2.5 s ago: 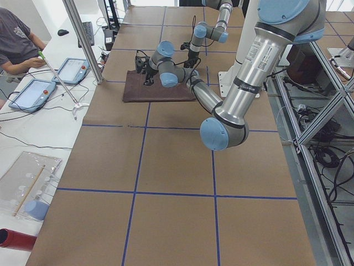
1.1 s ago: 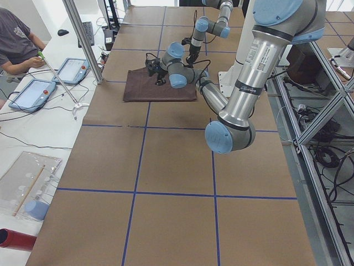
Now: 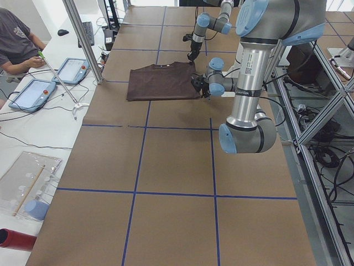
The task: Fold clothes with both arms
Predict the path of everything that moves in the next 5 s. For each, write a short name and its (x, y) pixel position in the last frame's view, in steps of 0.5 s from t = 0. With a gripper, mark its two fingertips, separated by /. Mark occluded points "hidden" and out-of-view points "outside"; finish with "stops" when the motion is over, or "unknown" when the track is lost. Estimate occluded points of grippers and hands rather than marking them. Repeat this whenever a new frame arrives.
dark brown T-shirt: (163, 82) (163, 82) (164, 82) (164, 82) (164, 82) (164, 82) (169, 80) (174, 77) (172, 77) (170, 77) (169, 78)
robot's left gripper: (202, 97)/(197, 90) (202, 99)/(198, 92) (201, 98)/(197, 93) (200, 98)/(197, 93) (199, 97)/(197, 94) (198, 93)/(198, 93) (202, 85)/(202, 85) (202, 74)/(202, 74) (187, 70)/(187, 69) (171, 72)/(171, 72) (145, 83)/(145, 80)
robot's right gripper: (191, 65)/(191, 64) (191, 65)/(191, 64) (191, 64)/(191, 64) (191, 64)/(191, 64) (191, 64)/(191, 64) (191, 64)/(191, 64) (202, 58)/(202, 58) (201, 49)/(202, 49) (189, 48)/(189, 48) (177, 50)/(177, 50) (153, 58)/(156, 58)

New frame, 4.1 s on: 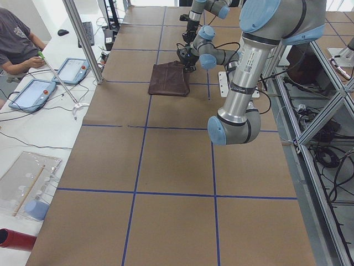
robot's left gripper: (184, 70)/(184, 70) (167, 73)/(167, 73) (141, 86)/(140, 80) (142, 86)/(141, 74) (171, 83)/(171, 78) (175, 84)/(175, 84) (159, 83)/(159, 82) (134, 80)/(134, 80) (138, 77)/(138, 77) (141, 83)/(141, 83) (142, 91)/(142, 91)
robot's right gripper: (186, 48)/(187, 48) (174, 50)/(174, 50) (147, 58)/(152, 57) (139, 50)/(147, 49) (144, 48)/(148, 48) (147, 46)/(147, 46) (149, 46)/(149, 46) (149, 46)/(149, 46) (152, 48)/(152, 48) (162, 59)/(162, 59) (166, 70)/(166, 70)

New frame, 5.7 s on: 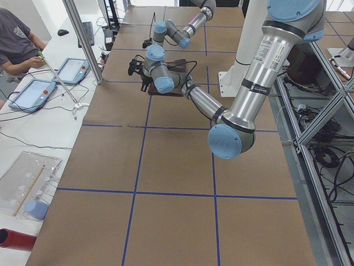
robot's left gripper: (144, 90)/(144, 90) (144, 89)/(144, 89) (140, 100)/(140, 100) (126, 124)/(126, 124) (126, 161)/(134, 148) (155, 183)/(160, 165) (157, 186)/(162, 167) (154, 186)/(160, 167) stops
robot's right gripper: (154, 68)/(154, 68) (145, 55)/(145, 55) (143, 34)/(143, 34) (148, 12)/(149, 12) (160, 9)/(161, 5) (164, 9)/(165, 4) stops

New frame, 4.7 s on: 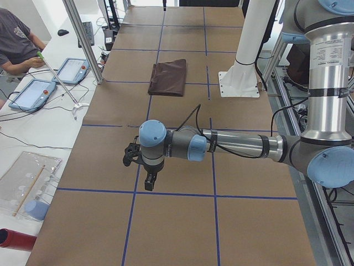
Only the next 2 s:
robot's left gripper: (151, 187)/(157, 168) (153, 187)/(158, 168) (154, 186)/(159, 167) (156, 183)/(161, 164) (155, 181)/(161, 162)

